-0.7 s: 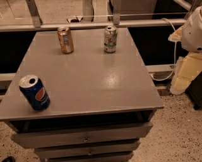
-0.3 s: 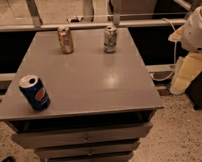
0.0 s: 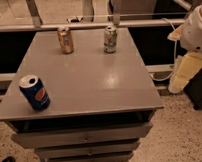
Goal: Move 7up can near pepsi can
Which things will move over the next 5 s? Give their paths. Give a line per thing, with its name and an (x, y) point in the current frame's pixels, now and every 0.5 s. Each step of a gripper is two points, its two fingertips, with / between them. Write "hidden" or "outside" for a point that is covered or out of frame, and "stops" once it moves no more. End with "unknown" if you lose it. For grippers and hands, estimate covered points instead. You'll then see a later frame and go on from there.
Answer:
robot gripper with yellow fingers: (172, 91)/(171, 83) (156, 79)/(157, 70) (143, 70)/(145, 61) (132, 64)/(134, 56) (128, 62)/(131, 54) (122, 56)/(125, 49) (115, 50)/(118, 43) (109, 44)/(113, 37) (104, 43)/(109, 36) (102, 41)/(106, 35) (102, 40)/(105, 34)

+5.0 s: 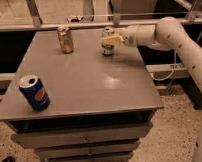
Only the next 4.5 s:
white and green 7up can: (108, 41) (107, 37) (105, 38) (101, 45) (96, 57) (88, 69) (77, 78) (65, 83) (60, 85) (56, 88)
robot gripper with yellow fingers: (102, 40)/(105, 34) (101, 37)/(104, 30) (98, 39)/(102, 31) (95, 45)/(98, 38) (90, 59)/(93, 50) (82, 72)/(85, 62) (71, 81)/(74, 70) (60, 87)/(63, 75) (54, 90)/(57, 78) (51, 94)/(54, 81)

